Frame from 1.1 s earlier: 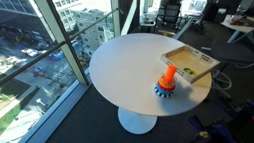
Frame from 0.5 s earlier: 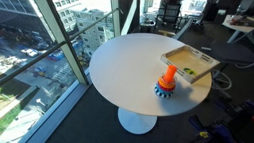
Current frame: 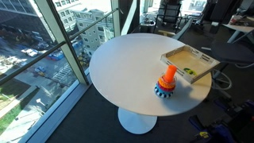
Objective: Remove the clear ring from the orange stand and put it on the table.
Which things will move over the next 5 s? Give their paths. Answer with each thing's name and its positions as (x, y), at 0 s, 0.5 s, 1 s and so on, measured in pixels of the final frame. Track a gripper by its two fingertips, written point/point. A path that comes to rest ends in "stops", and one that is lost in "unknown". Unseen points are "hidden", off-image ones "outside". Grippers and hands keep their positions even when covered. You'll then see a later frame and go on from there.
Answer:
gripper: (226, 24)/(214, 33) (212, 39)/(202, 48) (203, 52)/(193, 61) (201, 57)/(191, 66) (200, 63)/(189, 72) (189, 70)/(179, 78) (182, 71)/(172, 80) (180, 74)/(170, 82) (180, 75)/(170, 83) (178, 75)/(168, 83) (177, 75)/(167, 83)

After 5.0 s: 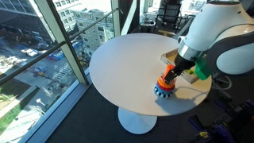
clear ring: (168, 78) (167, 78) (166, 77) (166, 77) (167, 76) (169, 71) (172, 64) (174, 67) (167, 78) (157, 69) (157, 64)
gripper: (177, 75)/(167, 83) (176, 75)/(166, 83) (174, 74)/(164, 82) (172, 74)/(163, 82) (172, 74)/(163, 81) (175, 69)/(166, 76) (178, 62)/(168, 68) (184, 56)/(172, 60) (192, 52)/(180, 55) (195, 55)/(183, 58) (196, 62)/(185, 65)

